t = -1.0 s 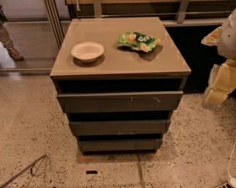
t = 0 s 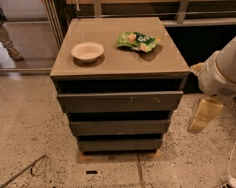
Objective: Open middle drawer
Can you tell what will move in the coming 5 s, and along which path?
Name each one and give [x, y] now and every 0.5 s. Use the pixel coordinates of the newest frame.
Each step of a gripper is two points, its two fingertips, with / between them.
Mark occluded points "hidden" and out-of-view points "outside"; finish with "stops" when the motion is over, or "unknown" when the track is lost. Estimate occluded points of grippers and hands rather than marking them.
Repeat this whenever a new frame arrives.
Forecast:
robot gripper: [190, 69]/[192, 131] [177, 91]/[179, 146] [169, 111]/[170, 160] [168, 113]/[171, 161] [167, 117]/[172, 163] [160, 123]/[166, 165] [157, 127]/[163, 167] [156, 125]/[161, 165] [152, 122]/[157, 159] [150, 119]/[152, 156] [147, 117]/[151, 153]

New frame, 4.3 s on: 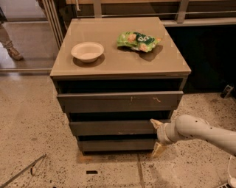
robot gripper: [150, 120]/[153, 157] [148, 118]/[151, 154] [146, 116]/[149, 151] [144, 115]/[148, 148] [143, 114]/[146, 147] [142, 114]/[145, 147] [142, 115]/[144, 146] [142, 115]/[144, 147] [142, 117]/[145, 148] [142, 119]/[147, 151] [142, 122]/[149, 155]

